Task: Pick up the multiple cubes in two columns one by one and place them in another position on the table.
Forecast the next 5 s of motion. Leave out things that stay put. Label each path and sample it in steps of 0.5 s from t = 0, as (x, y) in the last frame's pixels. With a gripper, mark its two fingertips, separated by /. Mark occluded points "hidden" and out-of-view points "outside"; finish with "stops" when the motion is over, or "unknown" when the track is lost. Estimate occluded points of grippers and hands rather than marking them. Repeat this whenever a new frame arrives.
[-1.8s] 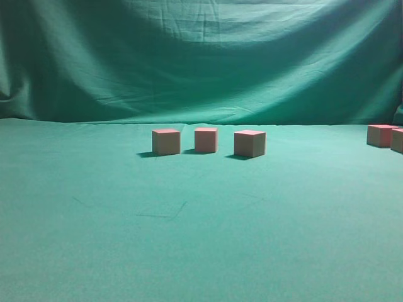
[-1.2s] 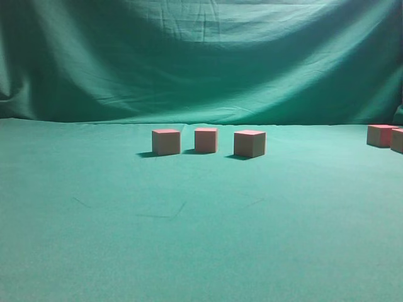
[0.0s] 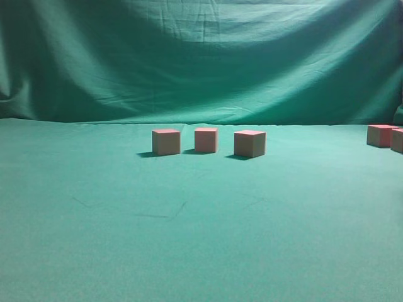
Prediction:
pink cube: hidden (258, 16) (148, 65) (130, 120) (141, 135) (144, 142) (145, 140) (147, 141) (147, 147) stops
black two-finger gripper: outside (234, 21)/(274, 25) (127, 72)/(166, 79) (111, 127)/(147, 131) (123, 141)/(156, 144) (127, 149)/(158, 152) (129, 148)/(160, 150) (130, 148)/(162, 149) (125, 142)/(164, 145) (122, 106)/(173, 109) (119, 69)/(181, 73)

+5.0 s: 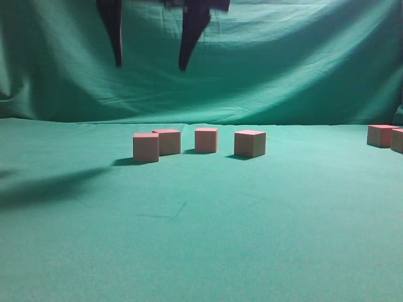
pink cube: hidden hidden hidden hidden hidden hidden hidden hidden (331, 23) (220, 46) (159, 108)
black two-finger gripper: (118, 66)/(182, 70) outside outside outside outside (401, 150)/(402, 148) (390, 120)/(400, 120) (370, 68)/(395, 68) (312, 21)/(348, 23) (202, 44)/(236, 46) (141, 110)/(173, 108)

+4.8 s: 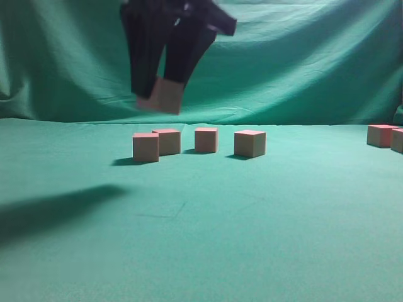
pink cube: (161, 95) (156, 135) (158, 146) (159, 150) (159, 150) (159, 150) (158, 150) (159, 151) (161, 154) stops
black two-finger gripper: (142, 98)/(175, 96) (139, 136)/(168, 134) (143, 148)/(171, 145) (144, 153)/(173, 149) (144, 153)/(173, 149) (145, 153)/(173, 149) (144, 153)/(172, 149) (144, 154)/(172, 150) (146, 158)/(174, 152) (136, 125)/(172, 123) (120, 71)/(169, 74)

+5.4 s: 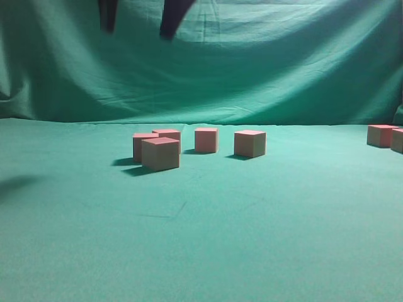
pink cube: hidden hidden hidden hidden hidden hidden hidden hidden (296, 32) (220, 76) (185, 119)
black two-finger gripper: (108, 32)/(166, 39) outside outside outside outside outside outside outside (277, 41)/(314, 37) (204, 87)/(234, 79) (172, 131)/(196, 121)

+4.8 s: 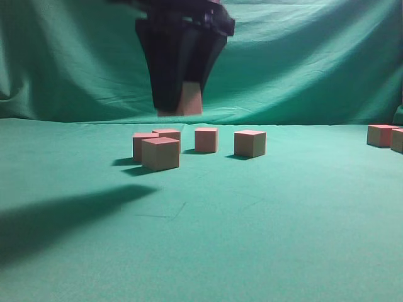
pink cube: (180, 99) (189, 140) (190, 154) (191, 156) (193, 158) stops
black two-finger gripper: (166, 111)/(193, 101) (178, 153)/(200, 142) (179, 167)/(200, 155) (176, 169)/(203, 156) (172, 172)/(209, 156) (168, 168)/(213, 150) (166, 150)/(212, 133) outside outside outside (401, 109)/(402, 108)

